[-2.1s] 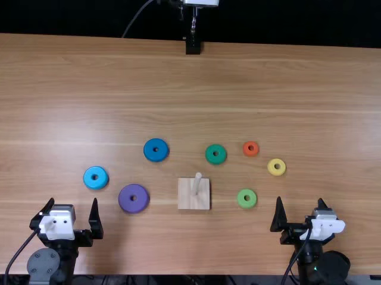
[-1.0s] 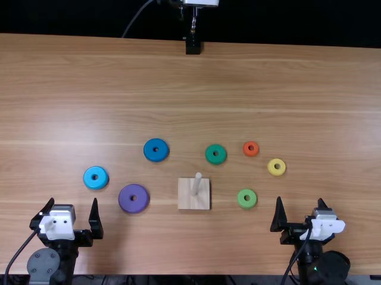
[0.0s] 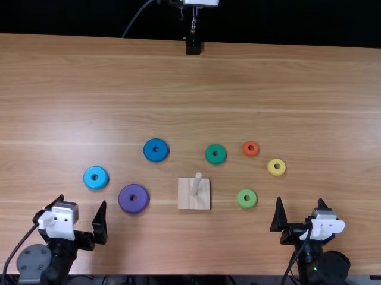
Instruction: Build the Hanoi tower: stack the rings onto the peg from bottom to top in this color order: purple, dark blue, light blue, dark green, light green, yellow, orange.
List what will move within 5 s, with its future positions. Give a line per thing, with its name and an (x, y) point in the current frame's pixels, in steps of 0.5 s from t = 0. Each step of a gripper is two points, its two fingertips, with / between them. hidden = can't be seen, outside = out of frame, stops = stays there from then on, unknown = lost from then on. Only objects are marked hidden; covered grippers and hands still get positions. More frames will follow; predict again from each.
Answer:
robot's left gripper: (65, 196)/(105, 202) (63, 176)/(105, 183) (62, 190)/(104, 193) (86, 195)/(125, 204) (106, 183)/(142, 195) (111, 191)/(145, 203) (115, 195)/(147, 208) (116, 198)/(147, 212) (115, 199)/(147, 214) (115, 198)/(147, 212) (117, 196)/(148, 211)

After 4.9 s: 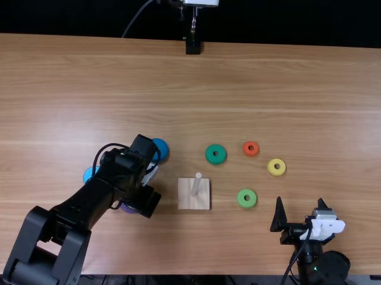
purple ring: (133, 198) (137, 196) (137, 188) (137, 179) (137, 170) (161, 176) (181, 180) (193, 181) (198, 178) stops
robot's left gripper: (117, 196)/(148, 210) (126, 189)/(151, 202) (127, 191)/(153, 205) (125, 176)/(153, 191) (126, 157)/(157, 173) (148, 157)/(179, 175) (174, 165)/(203, 185) (185, 168)/(213, 188) (190, 163)/(218, 184) (190, 162)/(218, 183) (183, 157)/(211, 176)

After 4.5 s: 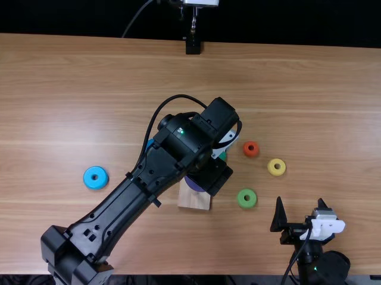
purple ring: (199, 177) (198, 177) (198, 177) (197, 176) (197, 178) (196, 187) (195, 191) stops
robot's left gripper: (190, 162)/(218, 183) (183, 157)/(211, 176) (184, 157)/(212, 176) (187, 163)/(215, 182) (186, 162)/(216, 183) (186, 159)/(218, 182) (157, 132)/(194, 148) (136, 127)/(172, 140) (136, 140)/(169, 151) (139, 140)/(170, 153) (141, 141)/(171, 155)

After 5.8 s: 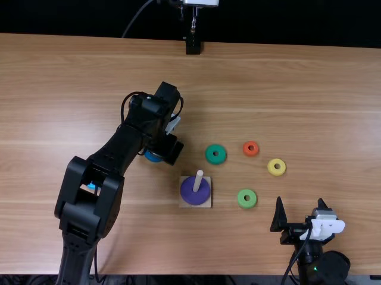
dark blue ring: (156, 150) (156, 150) (156, 150) (157, 146) (154, 147) hidden hidden (192, 161) hidden hidden hidden
robot's left gripper: (140, 146)/(170, 159) (140, 146)/(170, 160) (142, 148)/(166, 160) (146, 144)/(167, 155) (140, 142)/(163, 155) (143, 145)/(168, 159) (149, 160)/(173, 176) (175, 158)/(199, 178) (182, 163)/(205, 182) (185, 166)/(208, 185) (188, 168)/(211, 187)

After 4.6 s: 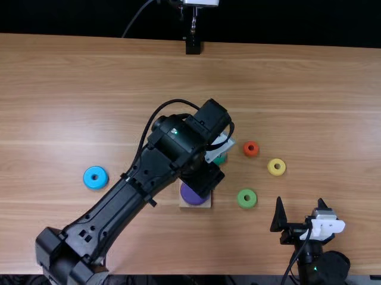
robot's left gripper: (187, 167)/(210, 187) (188, 168)/(211, 187) (184, 167)/(212, 191) (162, 134)/(196, 153) (95, 135)/(133, 143) (87, 145)/(123, 153) (84, 158)/(120, 164) (85, 166)/(119, 172) (74, 172)/(109, 178) (70, 178)/(104, 186) (74, 178)/(107, 187)

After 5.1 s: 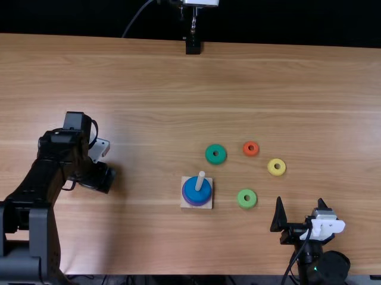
robot's left gripper: (75, 177)/(108, 186) (80, 177)/(112, 187) (81, 177)/(111, 187) (87, 176)/(109, 183) (100, 154)/(123, 164) (131, 156)/(153, 170) (151, 156)/(173, 173) (177, 165)/(198, 183) (184, 166)/(205, 184) (191, 162)/(212, 180) (190, 163)/(211, 181)

